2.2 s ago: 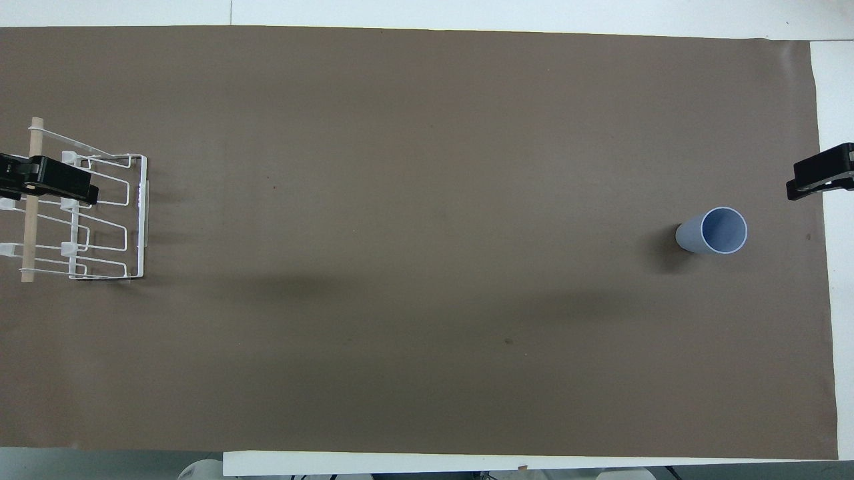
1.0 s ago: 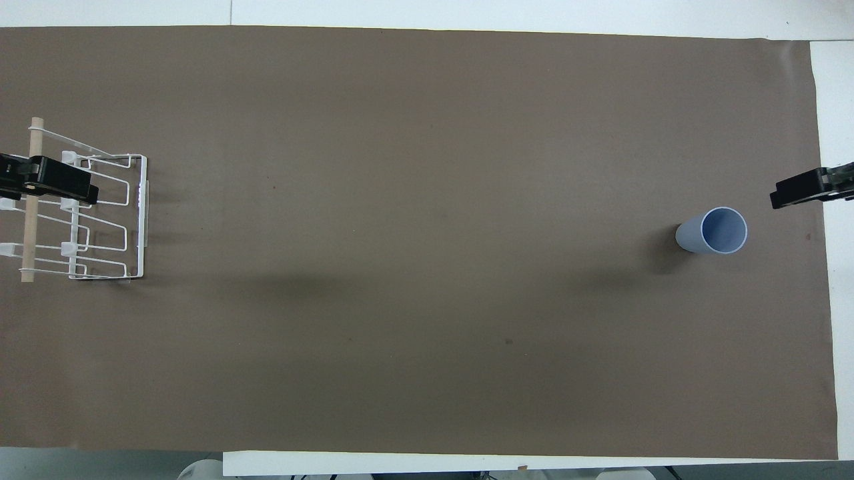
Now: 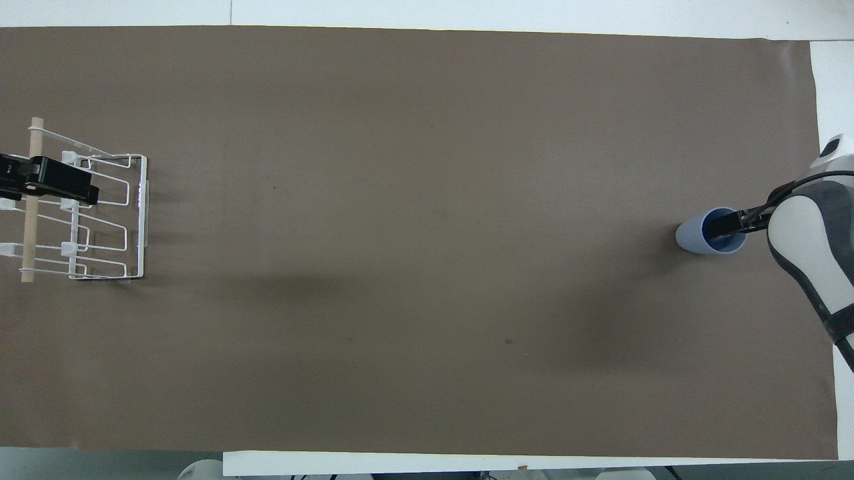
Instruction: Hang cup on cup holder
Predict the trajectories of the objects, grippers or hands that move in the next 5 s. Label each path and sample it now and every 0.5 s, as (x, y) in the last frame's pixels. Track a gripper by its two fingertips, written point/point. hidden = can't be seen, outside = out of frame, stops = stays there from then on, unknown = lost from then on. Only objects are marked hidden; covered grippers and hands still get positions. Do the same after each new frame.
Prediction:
blue plastic cup: (713, 232) (713, 232) (709, 231) (607, 208) (456, 183) (382, 199) (324, 223) (324, 223) (332, 222) (306, 212) (221, 199)
robot's left gripper: (89, 195)/(18, 192) (89, 195)/(18, 192) (91, 196)/(19, 195) (100, 191)/(30, 212) (182, 155)/(145, 217) (269, 150)/(264, 227) (299, 183)/(293, 256) (324, 186)/(322, 252) (341, 194)/(336, 247) (325, 184)/(320, 238) (223, 169)/(211, 219)
robot's right gripper: (765, 220)/(717, 228) (748, 225)/(718, 231) (731, 225)/(728, 225) (651, 203)/(650, 203) (478, 193)/(476, 192) (373, 222)/(371, 221) (356, 235)/(354, 234) (356, 236)/(354, 235) (361, 234)/(359, 233) (375, 234)/(353, 218) (471, 203)/(443, 170)

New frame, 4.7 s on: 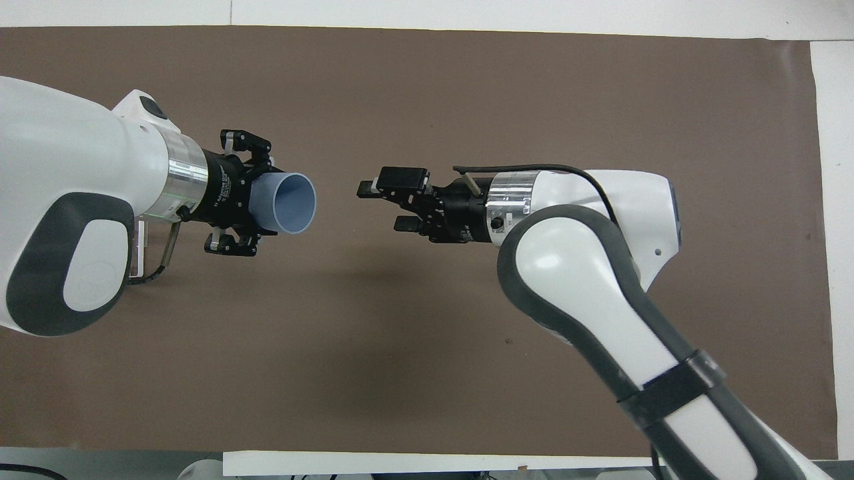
blue plastic cup: (275, 201) (170, 195) (80, 160) (39, 147) (31, 148) (40, 150) (70, 153) (92, 162) hidden (100, 165) (100, 165)
robot's left gripper: (275, 174)/(268, 226) (166, 168)/(146, 215) (72, 144)/(50, 187) (40, 130)/(28, 177) (23, 132)/(14, 179) (32, 131)/(23, 177) (65, 135)/(55, 179) (77, 125)/(70, 180) (45, 133)/(12, 189) (45, 167)/outside (85, 191)/(9, 199)
robot's right gripper: (406, 222)/(374, 193) (560, 197)/(523, 177) (738, 179)/(678, 174) outside/(785, 187) outside/(777, 200) outside/(786, 198) stops

